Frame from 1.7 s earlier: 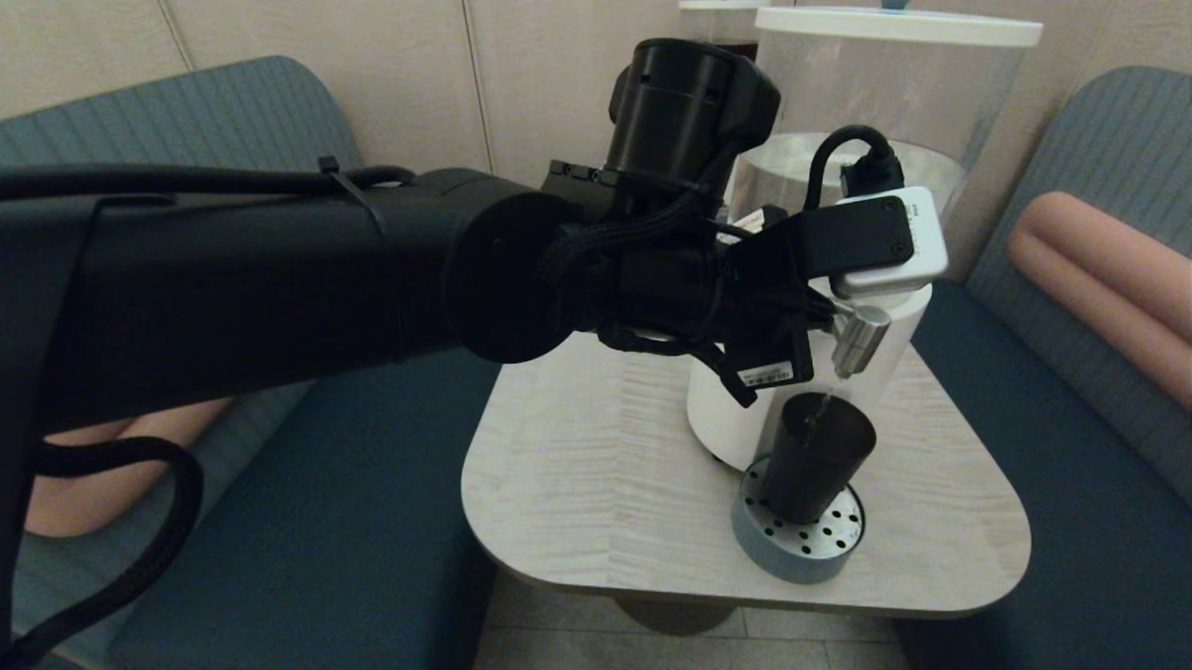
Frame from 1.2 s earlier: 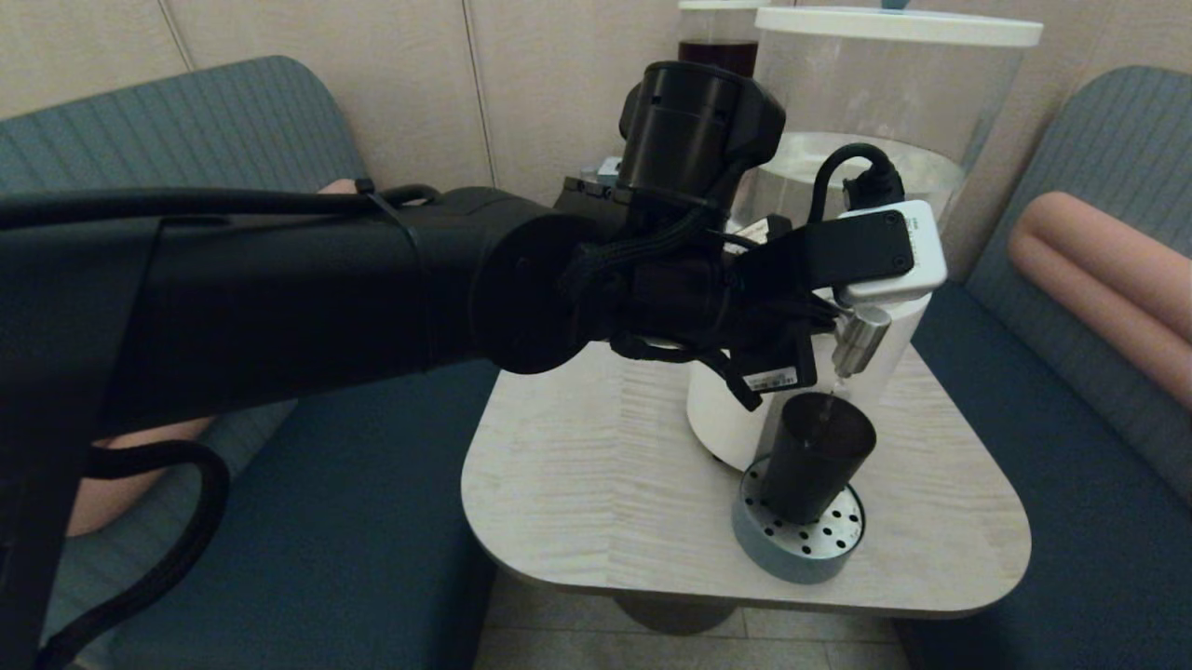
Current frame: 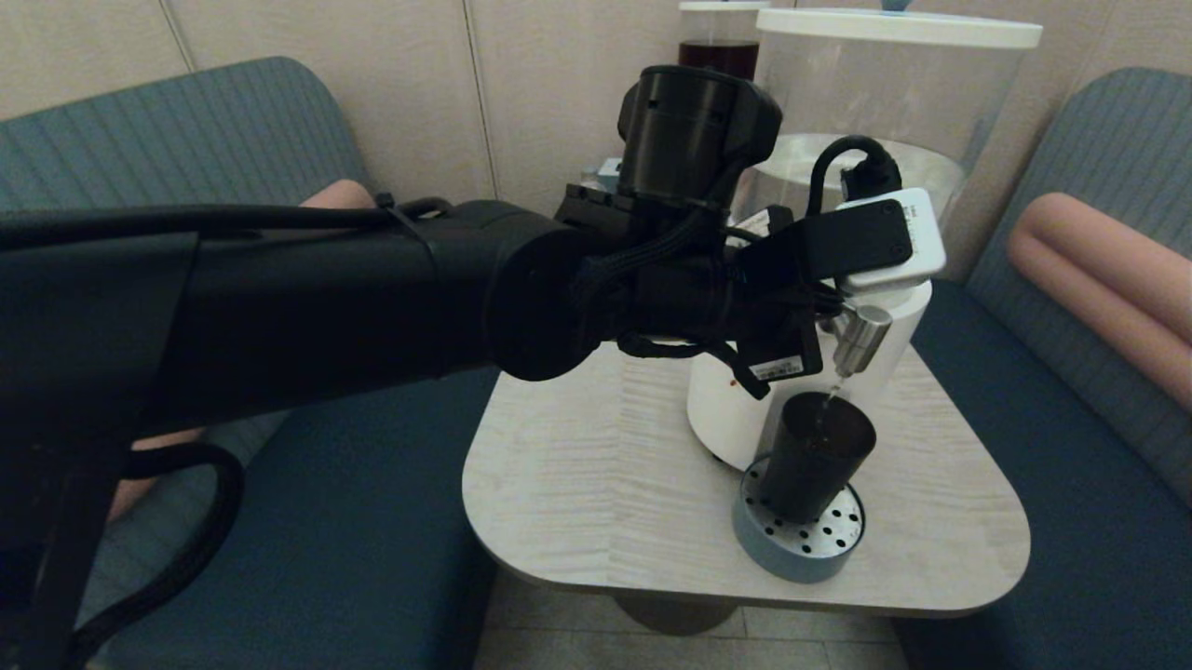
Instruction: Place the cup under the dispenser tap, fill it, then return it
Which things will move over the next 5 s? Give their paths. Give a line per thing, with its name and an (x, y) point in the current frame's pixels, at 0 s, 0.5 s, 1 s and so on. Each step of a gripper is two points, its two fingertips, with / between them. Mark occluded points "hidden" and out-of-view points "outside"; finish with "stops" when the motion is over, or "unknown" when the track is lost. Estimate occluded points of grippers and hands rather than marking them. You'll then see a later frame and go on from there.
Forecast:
robot's left gripper: (831, 297)/(832, 299) (833, 299)/(834, 302) (835, 287)/(835, 290) (838, 288)/(838, 290) (850, 286)/(850, 288) (860, 288)/(861, 290) (862, 287)/(863, 289) (815, 275)/(815, 277) (782, 262)/(783, 264) (800, 279)/(801, 281) (812, 278)/(813, 281)

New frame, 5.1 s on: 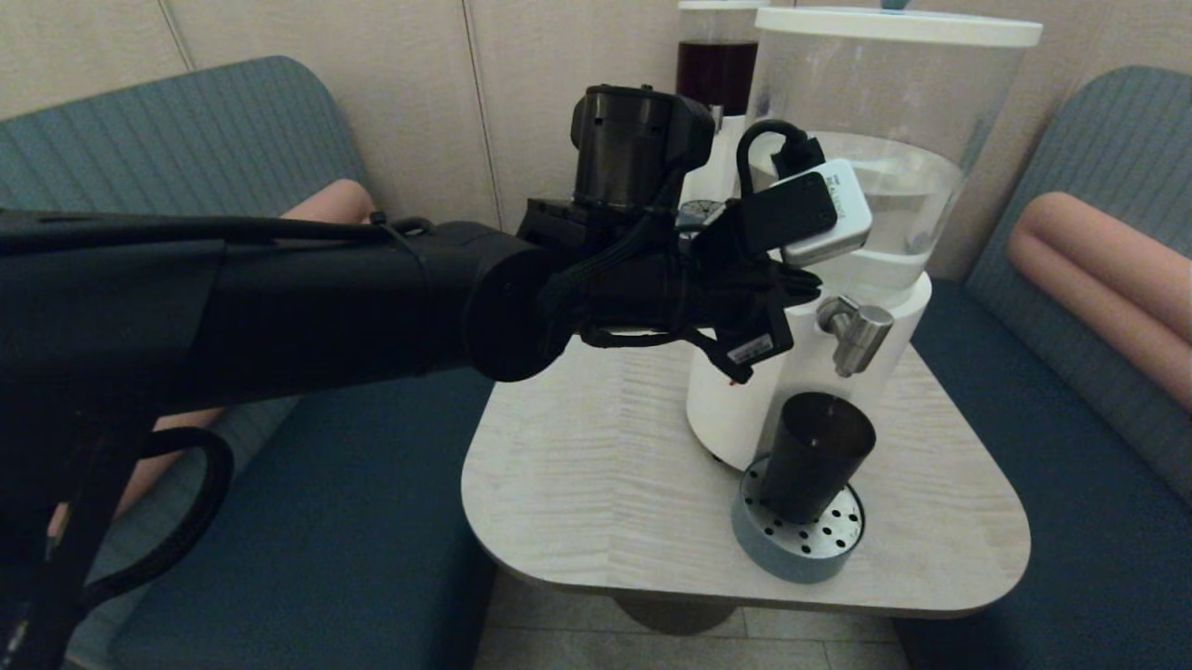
robot's left gripper: (814, 279)/(814, 281) (832, 288)/(833, 290) (843, 284)/(844, 286) (848, 282)/(849, 284) (843, 279)/(843, 281) (839, 287)/(840, 289) (839, 293)/(840, 295) (842, 291)/(842, 293) (845, 291)/(845, 293) (816, 306)/(817, 309) (691, 313)/(693, 315)

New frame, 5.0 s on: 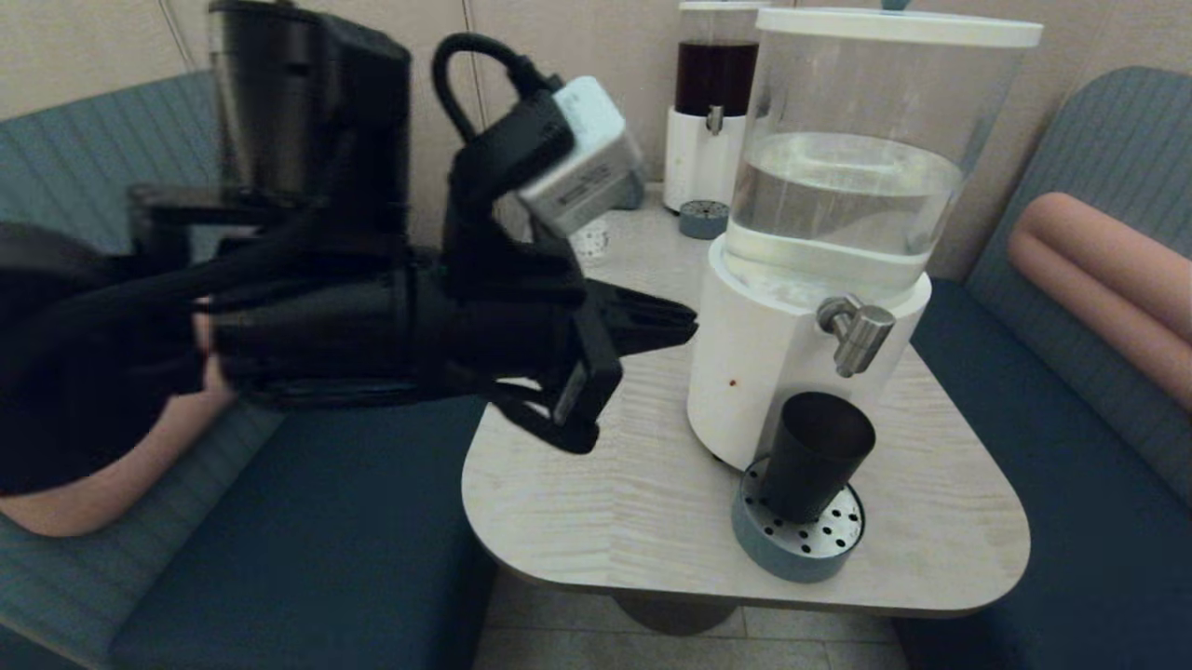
dark plastic cup: (816, 456) (816, 456) (816, 456) (816, 456) (816, 456) (816, 456) (816, 456) (816, 456) (821, 462) (821, 461) (787, 455)
robot's left gripper: (691, 313)/(693, 315) (599, 445)/(600, 448) (642, 483)/(651, 507) (673, 455)/(707, 538) (726, 428)/(771, 510) (747, 431)/(795, 514) (764, 417)/(814, 501) (789, 429)/(840, 517) (800, 440)/(842, 512) (806, 444)/(838, 495) (788, 454)/(821, 506)

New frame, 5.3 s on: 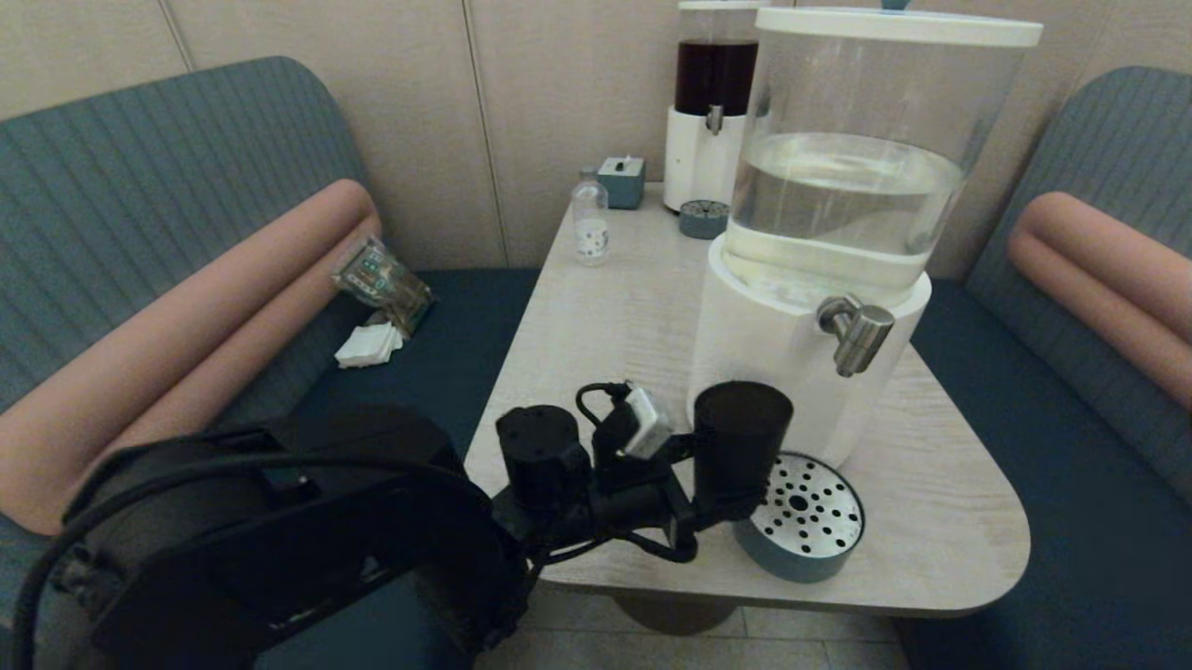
dark plastic cup: (738, 448) (668, 421) (598, 394) (551, 377) stops
robot's left gripper: (727, 435)/(759, 481) (582, 364)/(610, 392) (549, 357)/(576, 380) (547, 372)/(573, 394) (542, 371)/(579, 403) (532, 383)/(575, 419) (512, 403)/(559, 446) (455, 380)/(492, 412) (323, 337)/(325, 338) (101, 324)/(103, 325) outside

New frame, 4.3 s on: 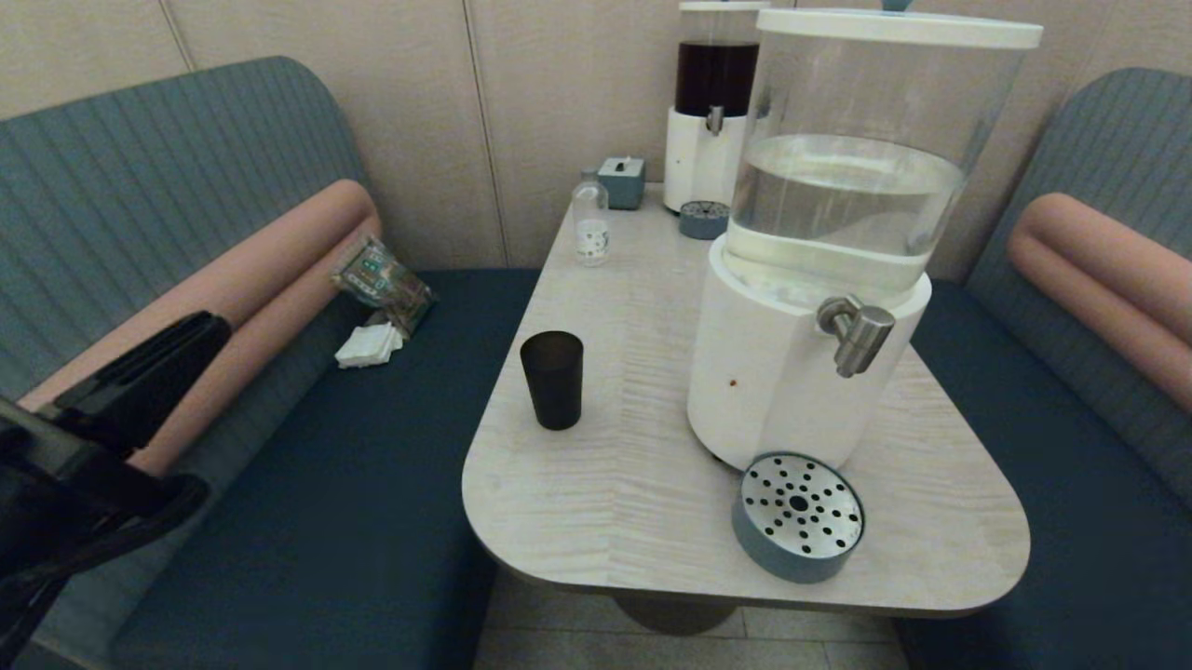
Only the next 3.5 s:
robot's left gripper: (206, 317)/(208, 317) outside outside outside outside outside stops

